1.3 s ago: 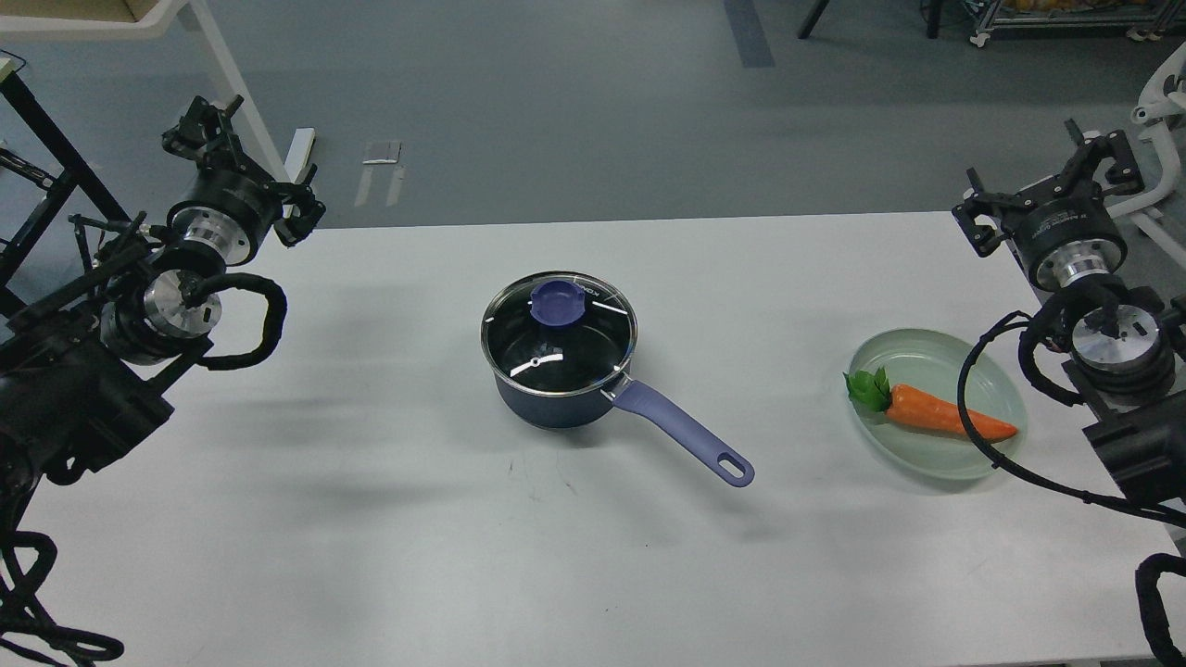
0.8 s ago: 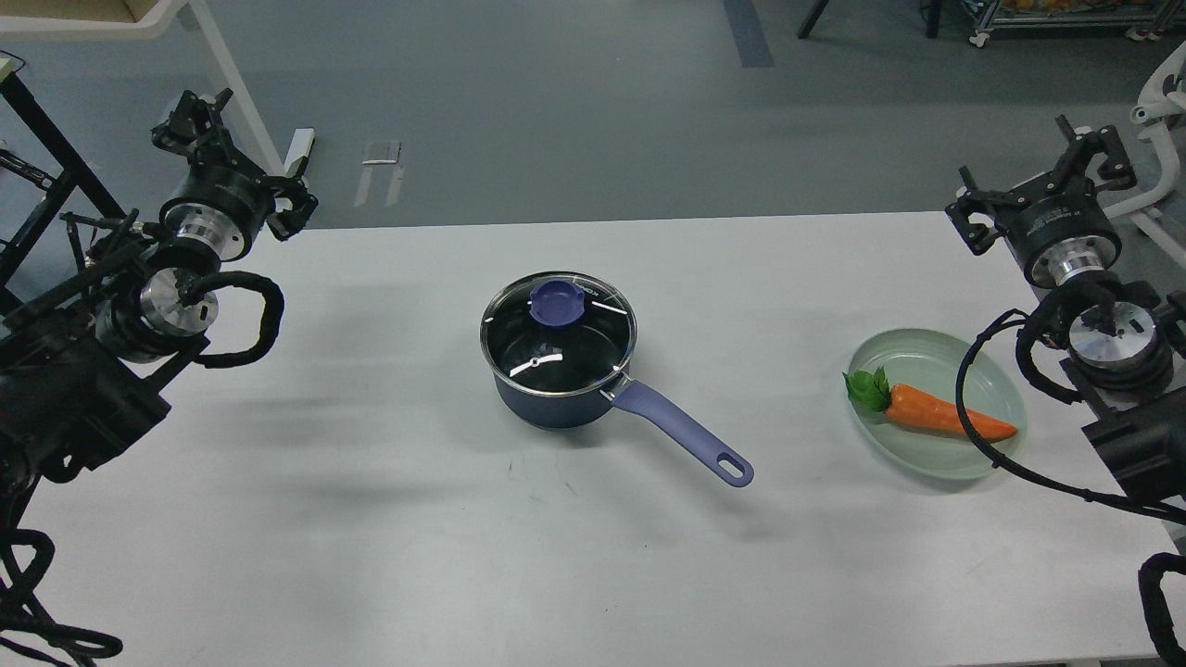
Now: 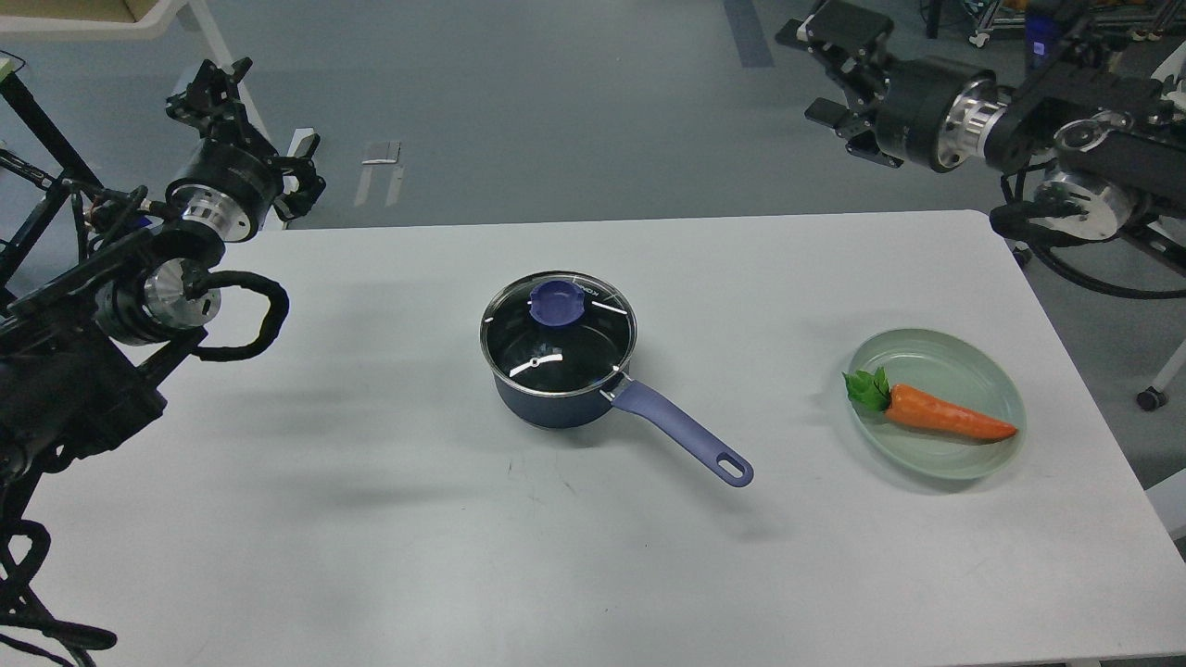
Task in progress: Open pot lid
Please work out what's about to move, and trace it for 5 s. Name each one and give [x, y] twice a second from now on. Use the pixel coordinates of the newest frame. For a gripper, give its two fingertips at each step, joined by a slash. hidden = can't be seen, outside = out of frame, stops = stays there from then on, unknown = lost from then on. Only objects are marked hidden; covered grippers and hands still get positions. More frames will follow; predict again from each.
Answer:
glass lid with blue knob: [558, 332] [558, 332] [558, 332] [558, 330] [560, 327] [558, 329] [549, 332] [540, 335] [537, 335] [511, 313] [435, 319]
robot's left gripper: [240, 64]/[304, 133] [235, 42]/[302, 114] [224, 31]/[293, 105] [244, 17]/[307, 96] [442, 34]/[432, 104] [608, 260]/[557, 217] [598, 319]/[554, 266] [579, 321]/[534, 270] [573, 339]/[542, 301] [565, 315]/[545, 291] [410, 252]/[385, 234]
robot's right gripper: [782, 32]/[808, 103] [613, 334]/[672, 314] [645, 444]/[688, 414] [666, 447]/[686, 432] [667, 445]/[681, 435] [665, 445]/[679, 436] [648, 446]/[662, 437] [646, 447]/[660, 438] [646, 453]/[660, 443] [646, 452]/[661, 442] [656, 446]/[671, 437]

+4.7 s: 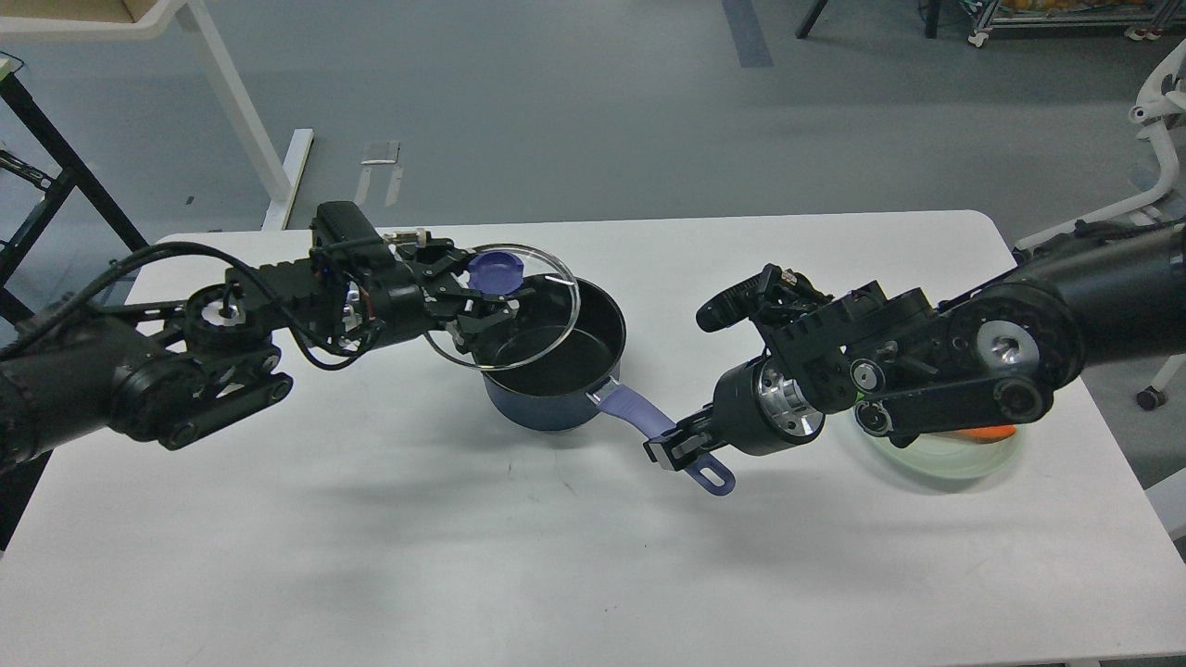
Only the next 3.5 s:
glass lid with blue knob: [500, 304] [385, 332] [318, 355] stops
robot's left gripper: [529, 290]/[508, 267] [343, 291]/[316, 276] [342, 344]/[295, 318] [338, 334]/[278, 308] [302, 165]/[243, 178] [261, 55]/[262, 123] [310, 9]/[354, 86] [277, 39]/[339, 107]
robot's right gripper: [652, 448]/[667, 439] [658, 445]/[673, 436] [661, 443]/[677, 434] [658, 444]/[687, 426] [655, 418]/[716, 388] [692, 159]/[746, 188] outside/[858, 70] [954, 77]/[887, 145]

